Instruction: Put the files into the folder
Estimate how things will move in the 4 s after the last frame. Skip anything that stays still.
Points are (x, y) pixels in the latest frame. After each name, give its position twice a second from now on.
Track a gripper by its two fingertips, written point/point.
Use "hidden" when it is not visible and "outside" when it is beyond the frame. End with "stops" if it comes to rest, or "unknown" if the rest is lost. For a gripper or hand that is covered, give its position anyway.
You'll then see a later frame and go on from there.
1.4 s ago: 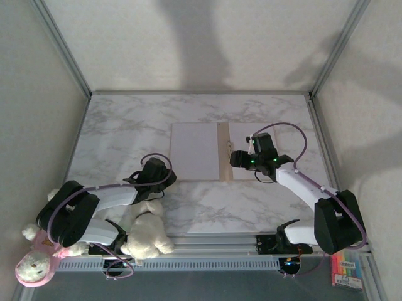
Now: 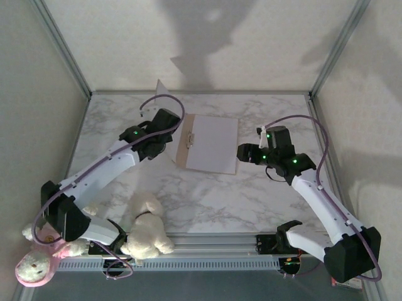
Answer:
brown cardboard folder: (196, 137) (206, 136) (213, 134) (215, 136) stops
robot's left gripper: (155, 129)/(155, 129) (178, 128)/(179, 128) (210, 135)/(214, 136) (231, 128)/(252, 129) (163, 111)/(188, 107) (102, 147)/(124, 137) (100, 150)/(121, 141) stops
robot's right gripper: (240, 151)/(255, 153) (251, 147)/(265, 151) (258, 149)/(271, 154) (261, 149)/(276, 156) (273, 138)/(294, 148) (275, 144)/(295, 151) (264, 145)/(285, 148) stops

